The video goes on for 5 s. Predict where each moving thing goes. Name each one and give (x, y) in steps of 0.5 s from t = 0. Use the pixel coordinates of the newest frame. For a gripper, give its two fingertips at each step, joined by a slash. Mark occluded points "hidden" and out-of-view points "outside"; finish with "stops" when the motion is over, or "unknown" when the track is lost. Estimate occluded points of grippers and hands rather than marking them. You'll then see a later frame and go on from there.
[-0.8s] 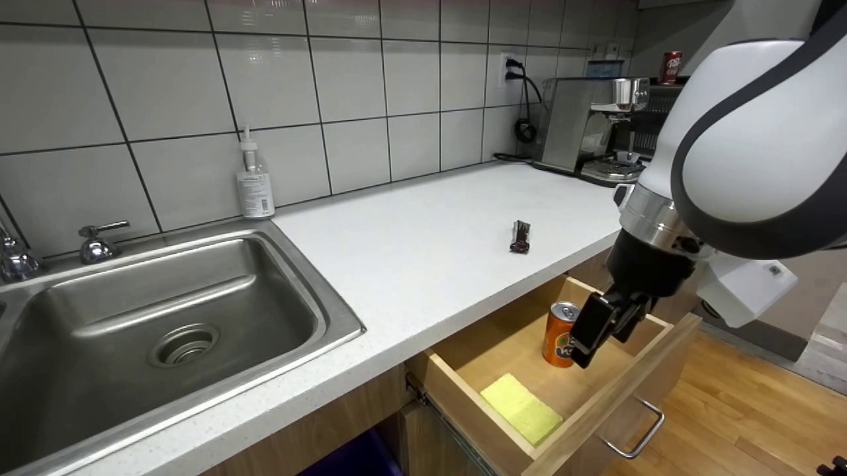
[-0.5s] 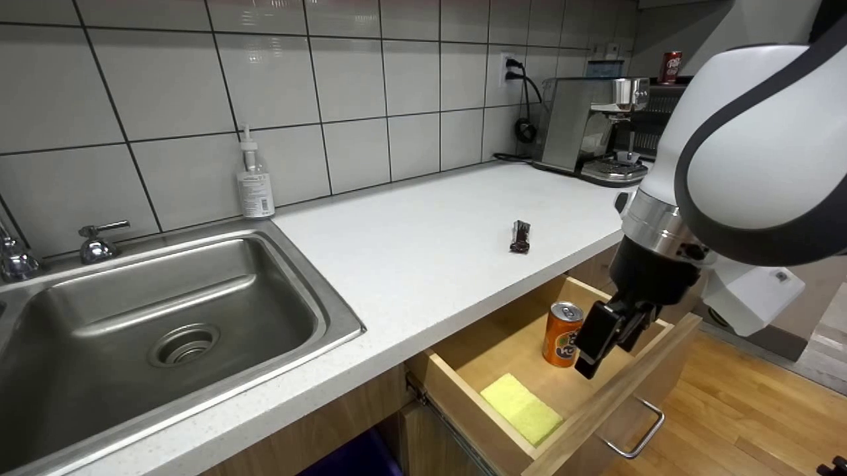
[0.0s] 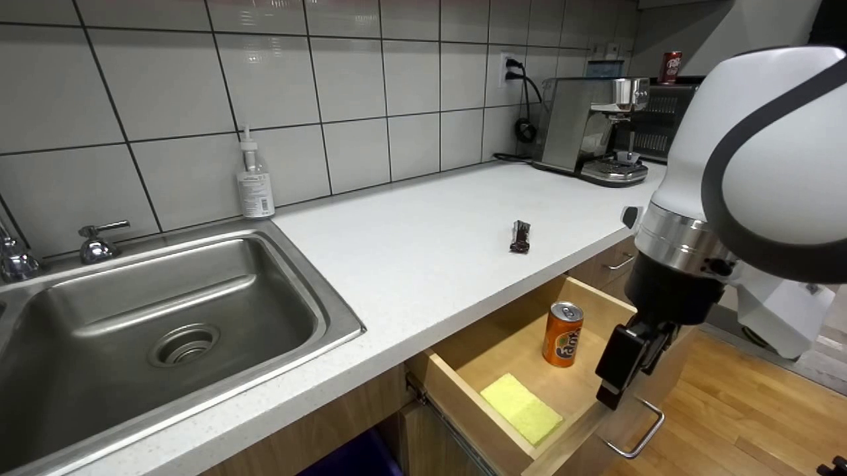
wooden drawer with metal handle: (556, 377) (556, 377) (556, 377) (556, 377) (556, 377) (556, 377) (554, 376) (550, 372) (545, 368) (537, 362) (527, 355)
orange soda can: (562, 335) (562, 335) (562, 335) (562, 335) (562, 335) (562, 335) (561, 334) (557, 331) (552, 328) (545, 323) (536, 318)
yellow sponge: (521, 409) (521, 409) (521, 409) (521, 409) (521, 409) (521, 409) (520, 407) (516, 403) (510, 398) (502, 392) (492, 384)
gripper: (637, 368)/(608, 401) (640, 368)/(617, 408) (653, 388)/(628, 427) (664, 400)/(637, 437) (664, 407)/(637, 445) (653, 401)/(627, 440) (644, 390)/(623, 433) (641, 385)/(619, 426) (635, 378)/(608, 415) (622, 370)/(592, 404) (609, 362)/(578, 393)

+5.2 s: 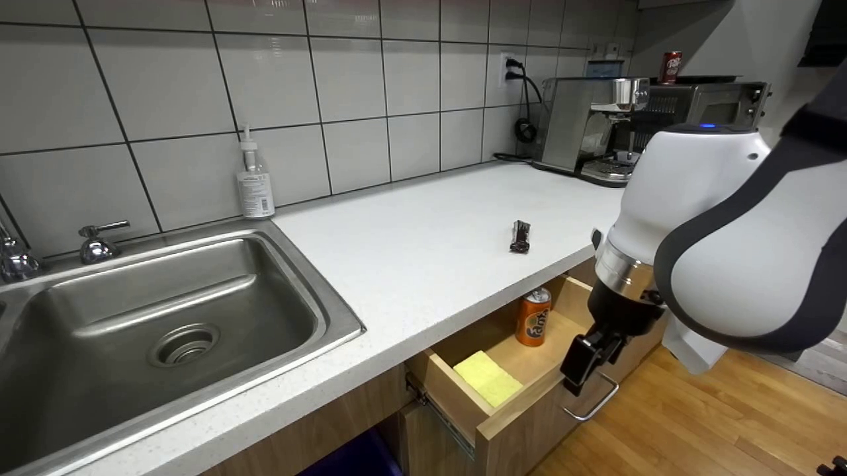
wooden drawer with metal handle: (523, 352) (514, 345) (505, 338) (496, 331) (488, 326) stops
yellow sponge: (488, 381) (479, 373) (470, 365) (461, 358) (454, 351) stops
gripper: (604, 358)/(573, 389) (593, 350)/(562, 379) (584, 340)/(552, 366) (573, 332)/(541, 356) (566, 326)/(534, 349) (566, 324)/(534, 346) (570, 313)/(535, 335) (577, 288)/(540, 309) (589, 271)/(552, 287) (602, 252)/(566, 266) (601, 252)/(566, 266)

